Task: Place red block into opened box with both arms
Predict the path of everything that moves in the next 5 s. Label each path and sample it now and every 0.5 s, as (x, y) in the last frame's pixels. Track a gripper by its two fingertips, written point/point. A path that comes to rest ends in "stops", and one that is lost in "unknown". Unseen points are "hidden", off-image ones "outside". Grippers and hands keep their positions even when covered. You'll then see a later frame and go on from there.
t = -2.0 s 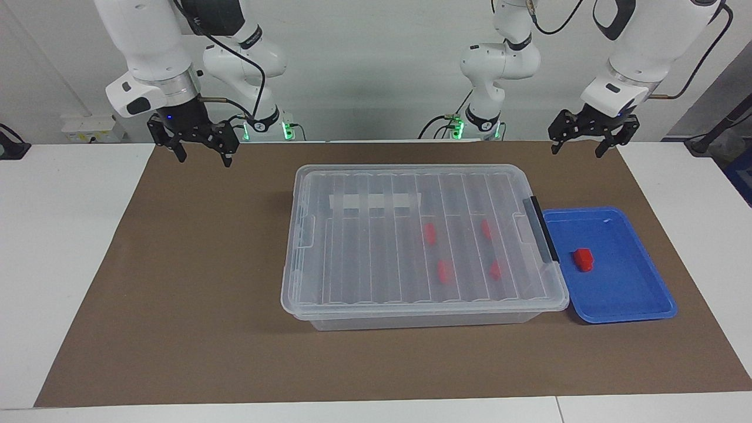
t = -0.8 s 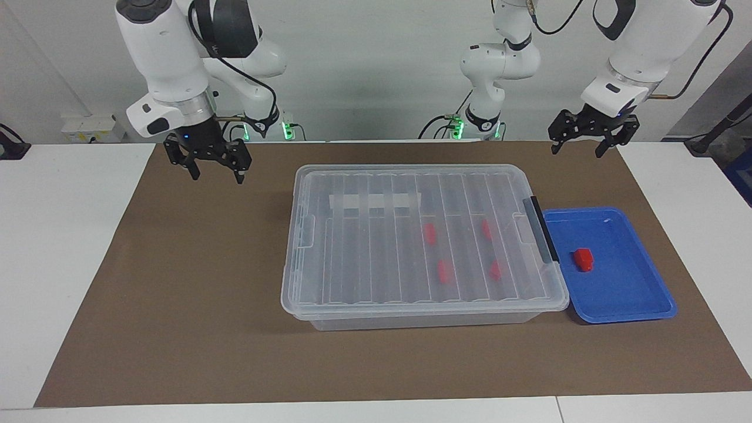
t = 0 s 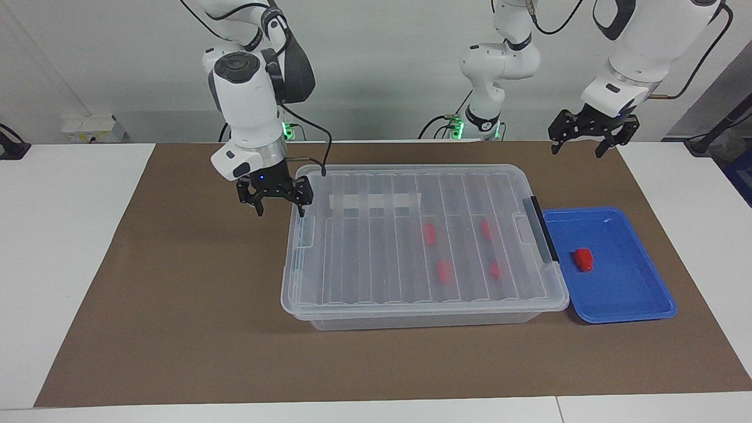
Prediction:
clear plastic box lid: (418, 237) (418, 237) (416, 237) (396, 237) (358, 237) (334, 238) stops
robot's left gripper: (557, 151)/(598, 154) (557, 151)/(598, 154) (557, 151)/(598, 154) (557, 151)/(598, 154) (597, 155)/(637, 152) (618, 178)/(655, 171) (600, 228)/(635, 225) (574, 258)/(607, 257) (580, 257)/(613, 258) (575, 259)/(606, 261) (582, 262)/(594, 262)
robot's right gripper: (263, 213)/(301, 215) (274, 216)/(305, 217) (284, 219)/(297, 219) (275, 221)/(281, 221) (231, 224)/(238, 223) (208, 222)/(215, 222) (198, 220)/(219, 218) (181, 209)/(221, 206) (166, 179)/(208, 180) (160, 160)/(203, 162) (159, 160)/(202, 161)

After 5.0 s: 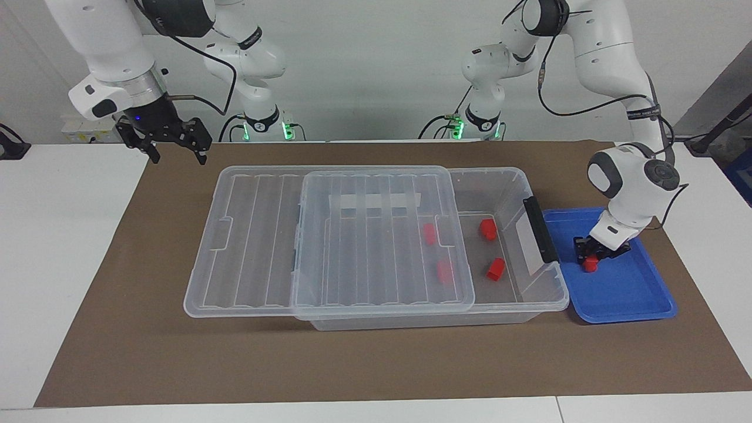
red block: (590, 261) (591, 254) (564, 236) (503, 234) (503, 235) (491, 237) (477, 244) (471, 249) stops
robot's left gripper: (583, 262)/(594, 262) (593, 251)/(604, 251) (560, 233)/(570, 228) (489, 237)/(500, 232) (493, 240)/(502, 235) (481, 240)/(490, 236) (468, 249)/(478, 245) (463, 253)/(472, 249) (463, 253)/(472, 249) (460, 254)/(475, 248) (458, 253)/(481, 244)

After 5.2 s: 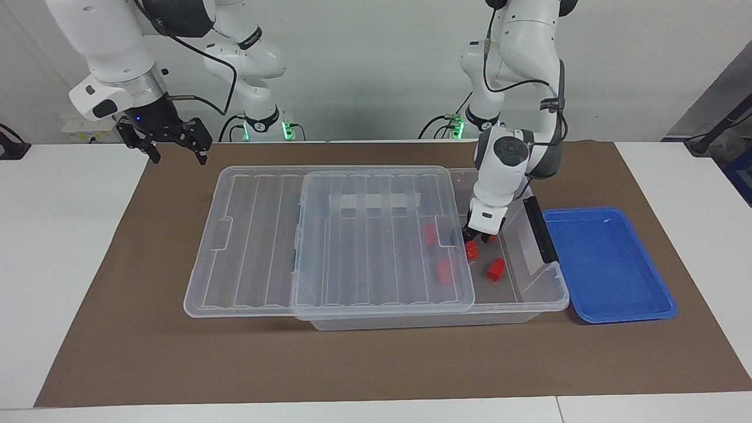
clear plastic box lid: (331, 239) (331, 239) (331, 239) (331, 239) (331, 239) (331, 239) (343, 237) (367, 236) (392, 236) (407, 235) (415, 236)
robot's left gripper: (460, 252)/(483, 242) (479, 234)/(509, 221) (559, 185)/(596, 176) (562, 182)/(598, 173) (571, 171)/(605, 162) stops
robot's right gripper: (159, 160)/(202, 161) (159, 160)/(202, 161) (168, 172)/(190, 173) (183, 210)/(184, 210) (185, 234)/(185, 234) (195, 235)/(195, 235) (208, 235)/(208, 235) (238, 232)/(239, 232) (262, 228)/(263, 228) (277, 225)/(277, 225) (284, 224)/(284, 224)

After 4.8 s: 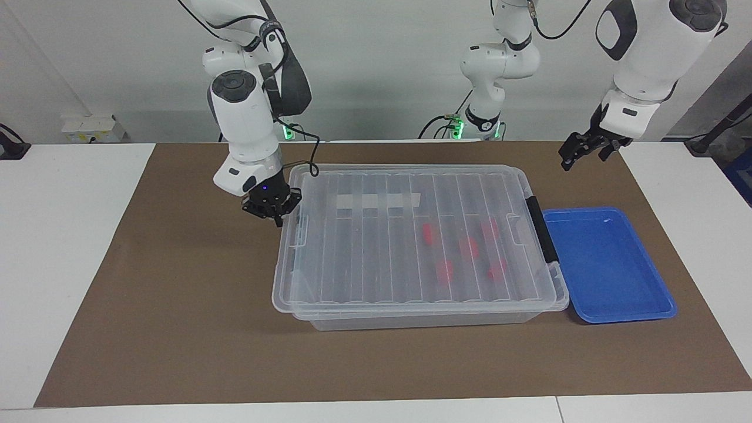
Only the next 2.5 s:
clear plastic box lid: (410, 235) (425, 237) stops
robot's right gripper: (279, 224)/(280, 224) (291, 222)/(292, 222) (281, 224)/(281, 224) (221, 209)/(234, 209) (172, 173)/(214, 175) (175, 157)/(217, 161)

